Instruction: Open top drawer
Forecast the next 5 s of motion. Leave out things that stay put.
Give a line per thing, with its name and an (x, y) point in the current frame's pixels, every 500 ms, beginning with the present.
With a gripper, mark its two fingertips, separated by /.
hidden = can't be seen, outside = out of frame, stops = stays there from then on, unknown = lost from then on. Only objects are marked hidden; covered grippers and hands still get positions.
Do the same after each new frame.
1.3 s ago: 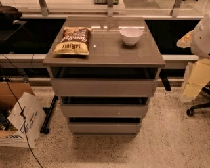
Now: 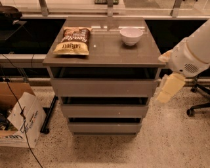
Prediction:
grey top drawer: (104, 84) (104, 84) (104, 84) (104, 84) (104, 84) (104, 84) (104, 84) (104, 84) (104, 86) (104, 90) (104, 89)
robot gripper: (158, 103)/(159, 59) (146, 104)/(151, 66) (136, 104)/(145, 69) (131, 103)/(141, 70) (129, 104)/(140, 74) (127, 101)/(139, 75) (127, 98)/(138, 74) (126, 99)/(137, 77) (130, 96)/(135, 85) (133, 96)/(135, 91) (132, 95)/(134, 90)

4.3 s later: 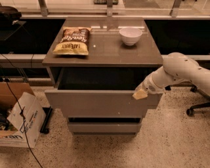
grey top drawer: (104, 90) (104, 89) (104, 89) (104, 88) (104, 88) (104, 90) (104, 93) (104, 95) (104, 96) stops
robot gripper: (134, 96)/(135, 92) (133, 96)/(134, 91) (132, 100)/(136, 89) (131, 106)/(137, 88) (133, 107)/(139, 88) (136, 102)/(139, 93) (138, 105)/(140, 98) (139, 112)/(142, 102) (138, 122)/(144, 101) (138, 124)/(145, 102) (139, 125)/(145, 103)

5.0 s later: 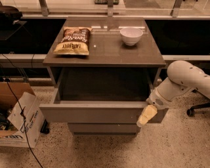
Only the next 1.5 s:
robot gripper: (139, 125)/(145, 103) (140, 123)/(145, 105) (140, 122)/(145, 107) (140, 121)/(145, 109)

